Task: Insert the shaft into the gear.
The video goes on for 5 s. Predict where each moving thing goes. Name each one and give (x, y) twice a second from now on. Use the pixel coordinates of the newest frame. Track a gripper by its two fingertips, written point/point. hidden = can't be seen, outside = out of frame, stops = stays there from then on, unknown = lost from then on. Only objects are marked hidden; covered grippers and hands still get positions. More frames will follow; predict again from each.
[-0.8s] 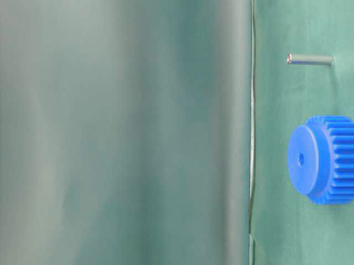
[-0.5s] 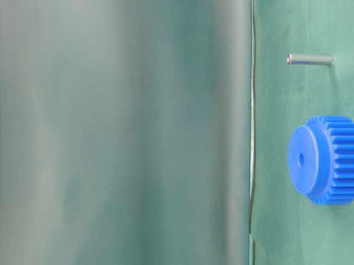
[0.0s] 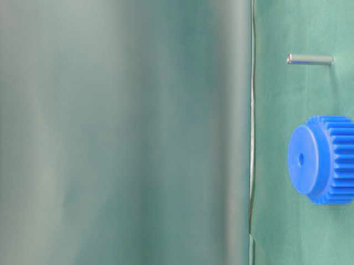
silver metal shaft: (310, 59) (310, 59) (310, 59) (309, 59) (287, 59) (252, 59) (231, 58) (214, 74) (217, 156) (234, 164) (270, 161)
black robot gripper: outside (274, 55)/(251, 61) (297, 59)/(271, 64) (308, 62)/(292, 65) (283, 61)/(276, 64) (247, 60)/(240, 64) (226, 60)/(219, 63) (210, 76)/(204, 79) (213, 159)/(208, 160) (229, 167)/(224, 168) (267, 164)/(263, 165)

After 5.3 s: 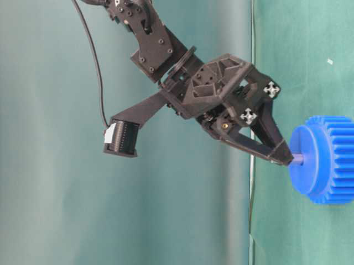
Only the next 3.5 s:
silver metal shaft: (293, 158) (305, 160) (305, 160) hidden (314, 160) stops
black robot gripper: (291, 162)/(286, 162) (303, 164)/(298, 165) (303, 164)/(298, 165) (303, 165)/(286, 160) (227, 164)/(219, 160) (199, 147)/(191, 146) (170, 96)/(166, 89) (141, 44)/(142, 33)

